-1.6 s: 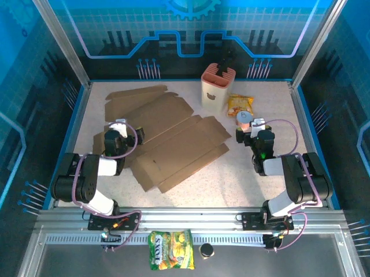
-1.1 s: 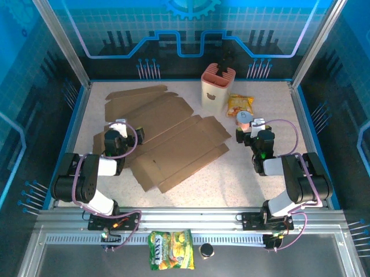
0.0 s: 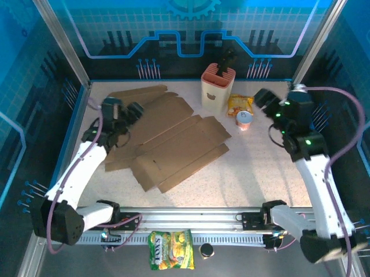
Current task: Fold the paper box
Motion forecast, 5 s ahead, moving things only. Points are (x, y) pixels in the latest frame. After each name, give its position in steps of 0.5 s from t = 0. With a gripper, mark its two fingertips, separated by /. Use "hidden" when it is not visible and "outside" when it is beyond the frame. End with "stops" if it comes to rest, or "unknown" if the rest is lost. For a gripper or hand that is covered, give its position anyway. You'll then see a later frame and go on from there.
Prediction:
brown cardboard box: (172, 140) (172, 140) (172, 140) (172, 140) (173, 138) (173, 137) (173, 137) (173, 136) (169, 135) (163, 132) (188, 107)
robot's left gripper: (130, 120)/(139, 109) (143, 168)/(151, 160) (153, 196)/(158, 183) (153, 189)/(158, 178) (154, 184)/(156, 179) (154, 176)/(154, 176) (155, 172)/(155, 172) (155, 170)/(155, 170) (154, 171)/(154, 171) (152, 170)/(152, 169) (139, 148)/(146, 132)
robot's right gripper: (260, 93)/(273, 104) (220, 137)/(230, 145) (214, 138)/(222, 148) (213, 141)/(221, 151) (213, 145)/(220, 154) (207, 156)/(214, 166) (194, 160)/(200, 171) (194, 155)/(197, 161) (191, 147)/(193, 151) (190, 142)/(190, 143) (184, 96)/(185, 96)

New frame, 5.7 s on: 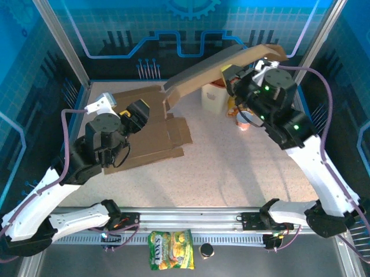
brown cardboard box: (223, 73) (232, 65) (249, 51) (254, 79) (247, 122) (241, 150) (239, 157) (239, 158) (240, 158) (241, 157) (242, 155)
robot's left gripper: (129, 112)/(143, 103) (132, 108)/(147, 99) (136, 108)/(151, 100) (139, 108)/(152, 100) (158, 125)/(170, 118) (166, 135)/(178, 129) (172, 142)/(179, 138) (189, 164)/(199, 159) (197, 158)/(207, 153) (198, 158)/(208, 154) (202, 155)/(209, 153)
robot's right gripper: (223, 70)/(223, 70) (245, 58)/(244, 59) (252, 18)/(252, 18) (251, 46)/(252, 46) (247, 98)/(247, 99) (246, 117)/(246, 117) (242, 121)/(242, 122) (242, 122)/(242, 122) (243, 121)/(243, 122) (244, 119)/(244, 120) (245, 118)/(245, 119)

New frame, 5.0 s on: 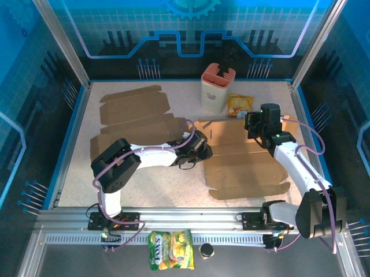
brown cardboard box: (242, 155) (239, 153) (242, 152) (240, 150) (240, 150) (240, 150) (240, 151) (240, 153) (240, 152) (237, 149) (238, 154)
robot's left gripper: (202, 155)/(209, 153) (211, 149)/(219, 147) (196, 129)/(207, 127) (175, 130)/(183, 130) (181, 135)/(189, 138) (186, 138)/(193, 144) (191, 139)/(197, 145) (192, 146)/(197, 153) (186, 141)/(194, 149) (176, 137)/(185, 143) (182, 140)/(189, 147)
robot's right gripper: (245, 118)/(245, 119) (245, 116)/(245, 117) (244, 115)/(244, 116) (240, 113)/(240, 113) (237, 115)/(237, 116) (235, 115)/(235, 115) (234, 113)/(234, 114) (234, 119)/(234, 119) (234, 117)/(234, 117) (234, 117)/(234, 117) (233, 124)/(233, 124)

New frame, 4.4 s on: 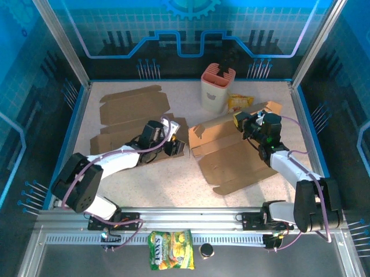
brown cardboard box: (236, 148) (238, 153) (240, 158) (237, 154) (236, 150) (238, 151) (238, 151) (234, 149) (230, 149) (228, 149) (226, 150)
robot's left gripper: (175, 138)/(184, 144) (181, 139)/(189, 145) (185, 147)/(192, 154) (178, 144)/(187, 152) (182, 145)/(190, 152) (188, 147)/(195, 156) (189, 143)/(197, 150) (187, 136)/(196, 141) (188, 139)/(197, 145) stops
robot's right gripper: (234, 115)/(234, 115) (233, 124)/(233, 124) (233, 125)/(233, 126) (233, 118)/(233, 119) (233, 122)/(233, 122) (233, 121)/(233, 121) (236, 118)/(236, 118) (233, 117)/(233, 117) (230, 121)/(230, 122) (230, 122)/(230, 123) (227, 124)/(227, 124)

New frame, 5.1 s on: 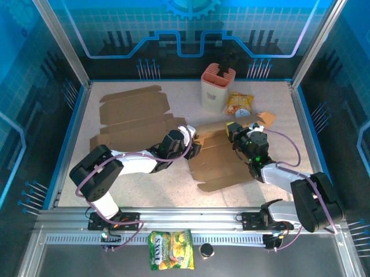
brown cardboard box: (226, 151) (225, 151) (225, 152) (225, 154) (225, 155) (225, 156) (222, 144) (218, 130) (217, 119) (219, 114) (220, 112)
robot's left gripper: (188, 137)/(199, 144) (190, 135)/(200, 140) (190, 135)/(199, 139) (191, 136)/(198, 139) (190, 134)/(197, 135) (191, 132)/(192, 132) (191, 129)/(192, 129) (181, 113)/(182, 113) (169, 111)/(170, 110) stops
robot's right gripper: (227, 124)/(227, 124) (226, 124)/(226, 125) (226, 125)/(226, 125) (226, 125)/(226, 125) (225, 125)/(225, 126) (225, 125)/(225, 126) (228, 123)/(230, 135) (257, 104)/(262, 118) (259, 98)/(264, 108) (255, 87)/(259, 91) (249, 84)/(252, 86)

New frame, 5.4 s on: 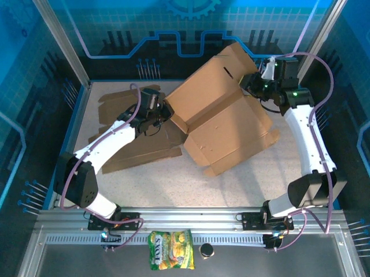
brown cardboard box: (220, 111) (216, 107) (214, 110) (213, 112) (213, 114) (213, 116) (213, 118) (214, 119) (215, 119) (217, 120) (217, 121)
robot's right gripper: (240, 82)/(243, 84) (257, 49)/(264, 52) (254, 42)/(259, 45) (236, 53)/(240, 55) (228, 61)/(233, 61) (219, 69)/(227, 67) (214, 77)/(225, 71) (223, 74)/(225, 72) (227, 75)/(231, 72) (231, 74)/(231, 73) (230, 76)/(231, 75)

